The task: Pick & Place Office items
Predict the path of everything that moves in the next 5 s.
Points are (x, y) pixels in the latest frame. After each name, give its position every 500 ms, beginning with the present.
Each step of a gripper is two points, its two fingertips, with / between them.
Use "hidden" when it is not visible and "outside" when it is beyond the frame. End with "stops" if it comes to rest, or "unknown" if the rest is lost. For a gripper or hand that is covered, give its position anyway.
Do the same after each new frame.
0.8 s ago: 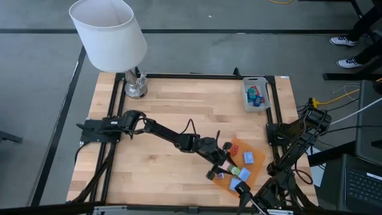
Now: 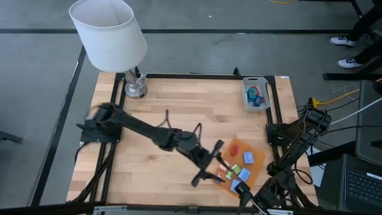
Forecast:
robot's left gripper: (233, 172)/(227, 181) (191, 181)/(186, 191) (160, 199)/(157, 207) outside outside (110, 180)/(102, 186) (113, 164)/(107, 168) (116, 162)/(110, 167) (100, 170)/(93, 172) (104, 169)/(98, 172) (119, 169)/(113, 172)
robot's right gripper: outside outside/(229, 205) outside outside/(240, 214) outside (263, 207)/(251, 193) (256, 197)/(245, 183) (243, 183)/(232, 170) (248, 157)/(241, 141) (260, 136)/(255, 122) (260, 160)/(251, 149)

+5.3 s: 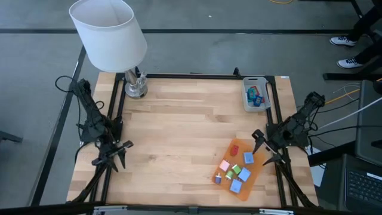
robot's left gripper: (124, 169)/(118, 173) (128, 169)/(122, 173) (131, 167)/(126, 171) stops

